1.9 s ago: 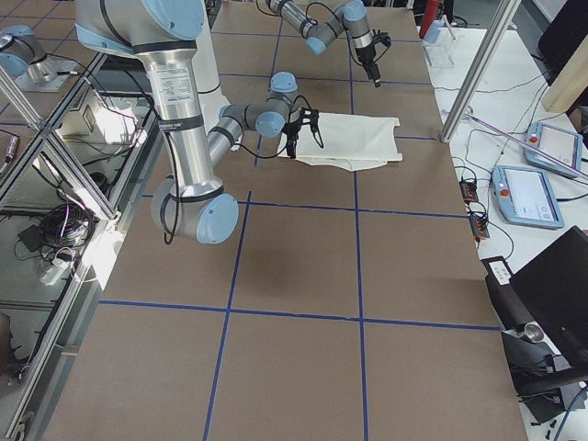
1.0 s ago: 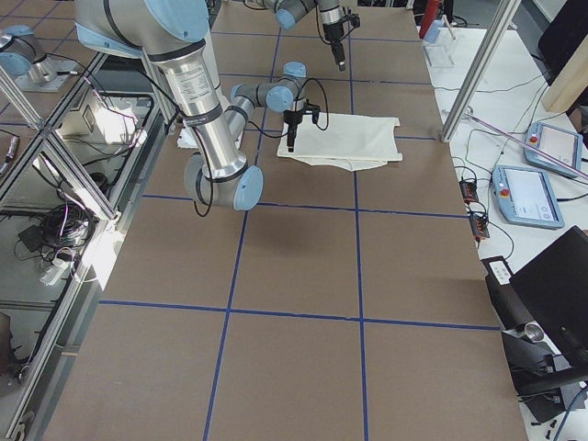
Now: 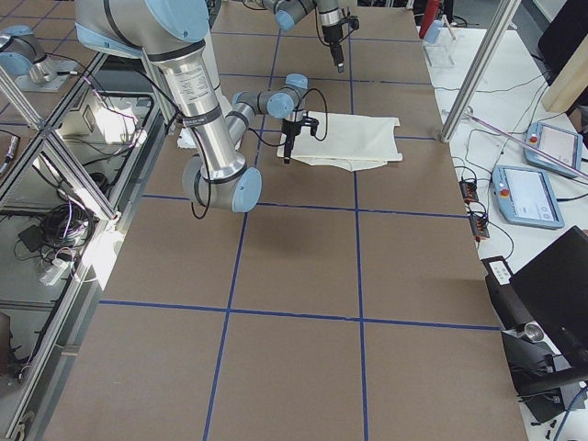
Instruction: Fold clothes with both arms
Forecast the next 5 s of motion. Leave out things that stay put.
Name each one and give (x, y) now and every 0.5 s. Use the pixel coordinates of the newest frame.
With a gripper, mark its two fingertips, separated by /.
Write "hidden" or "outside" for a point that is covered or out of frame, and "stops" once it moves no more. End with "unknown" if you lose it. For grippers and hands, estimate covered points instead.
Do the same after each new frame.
robot's left gripper: (337, 66)/(341, 73) (337, 67)/(340, 73) (334, 69)/(338, 75) (331, 72)/(335, 78) (331, 72)/(334, 78) (326, 75)/(330, 81) (291, 98)/(300, 105) (280, 104)/(289, 113) (283, 107)/(291, 116) (285, 112)/(291, 119) (288, 116)/(288, 116)
robot's right gripper: (289, 152)/(287, 163) (289, 155)/(286, 166) (289, 157)/(286, 168) (289, 164)/(286, 175) (299, 168)/(297, 179) (308, 145)/(307, 159) (307, 128)/(305, 144) stops

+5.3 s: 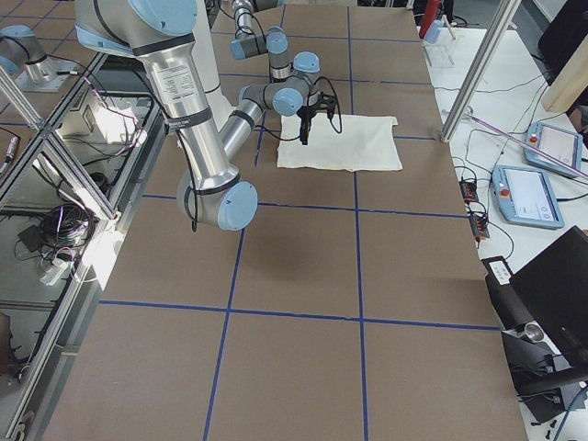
robot's left gripper: (287, 114)/(288, 115) (286, 112)/(286, 112) (285, 112)/(285, 112) (285, 112)/(286, 112) (285, 112)/(285, 112) (285, 111)/(286, 112) (286, 111)/(286, 112) (286, 111)/(286, 112) (286, 111)/(286, 112) (278, 104)/(278, 104) (265, 100)/(265, 100)
robot's right gripper: (308, 127)/(305, 144) (298, 130)/(288, 144) (292, 137)/(279, 149) (291, 145)/(277, 156) (285, 152)/(271, 163) (284, 153)/(270, 164) (282, 153)/(272, 162) (282, 155)/(278, 158) (282, 152)/(281, 152) (271, 143)/(270, 144) (262, 136)/(262, 137)

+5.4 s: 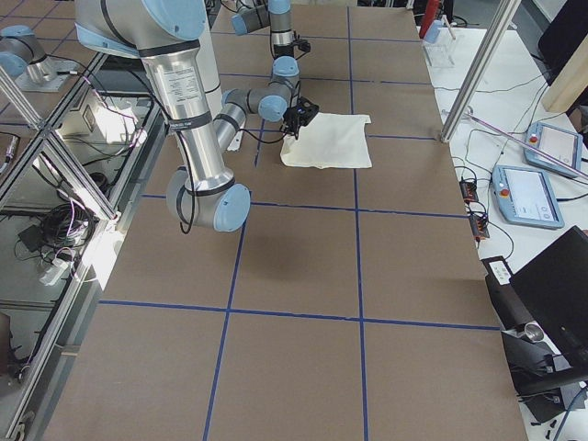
cream shirt: (326, 139) (335, 138) (340, 138) (342, 139) (343, 139) (343, 139) (342, 139) (342, 139) (340, 138) stops
robot's left gripper: (288, 93)/(289, 94) (336, 97)/(337, 97) (359, 106)/(361, 107) (364, 98)/(372, 102) (346, 109)/(354, 110) (325, 104)/(333, 103) (322, 103)/(331, 103) (324, 111)/(333, 111) (320, 115)/(330, 116) (316, 117)/(325, 119) (313, 118)/(322, 121)
robot's right gripper: (295, 136)/(294, 136) (342, 137)/(341, 138) (361, 150)/(359, 151) (377, 141)/(367, 154) (385, 137)/(375, 155) (386, 135)/(376, 153) (386, 136)/(376, 154) stops

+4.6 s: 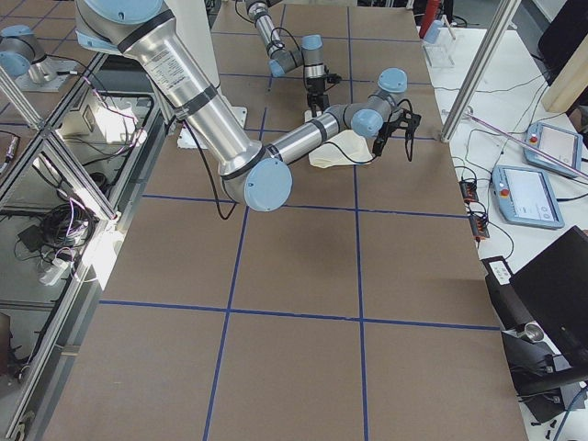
robot's left gripper: (315, 118)/(324, 120) (313, 118)/(322, 121) (312, 99)/(319, 102) (335, 54)/(338, 60) (353, 6)/(348, 16) outside/(338, 0) outside/(333, 2) outside/(329, 2) stops
robot's right gripper: (387, 137)/(378, 155) (388, 140)/(379, 158) (388, 147)/(379, 167) (371, 196)/(369, 220) (337, 261)/(340, 289) (316, 282)/(320, 315) (325, 276)/(328, 309) (321, 272)/(323, 305) stops

